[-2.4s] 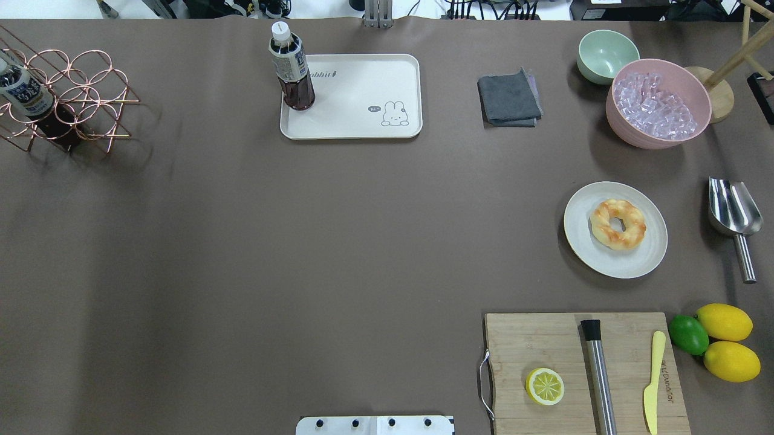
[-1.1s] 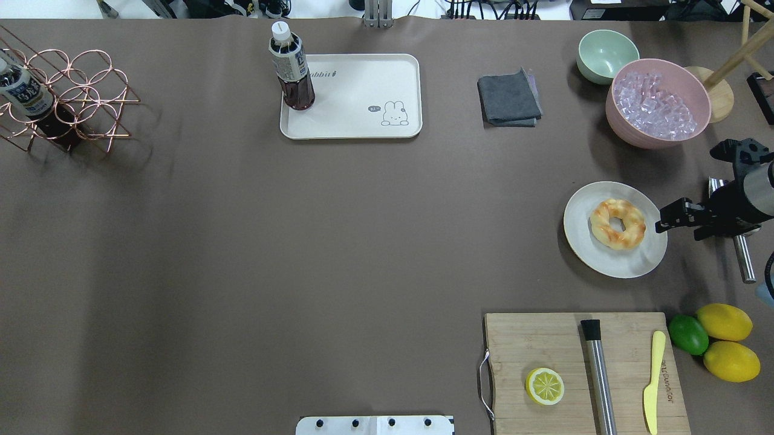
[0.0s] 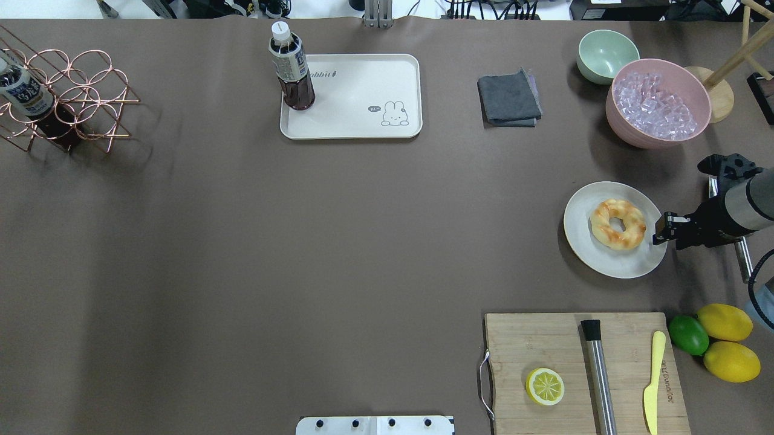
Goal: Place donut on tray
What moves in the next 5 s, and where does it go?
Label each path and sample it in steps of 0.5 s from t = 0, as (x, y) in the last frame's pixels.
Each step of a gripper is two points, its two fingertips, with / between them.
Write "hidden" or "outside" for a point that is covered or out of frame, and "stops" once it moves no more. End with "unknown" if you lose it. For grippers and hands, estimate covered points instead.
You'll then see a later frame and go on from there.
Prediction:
white round plate: (616, 230) (605, 227) (577, 208) (521, 174) (423, 142) (384, 110) (373, 92) (370, 86) (367, 88) stops
golden donut: (618, 225) (608, 222) (580, 203) (526, 171) (433, 139) (394, 108) (382, 91) (379, 85) (376, 88) stops
black robot gripper: (654, 240)/(658, 228) (649, 236)/(652, 227) (623, 220)/(627, 212) (567, 195)/(572, 187) (466, 165)/(469, 158) (420, 134)/(422, 127) (405, 116)/(406, 110) (400, 111)/(402, 104) (382, 92)/(400, 105) (402, 89)/(438, 119) (470, 109)/(512, 137)

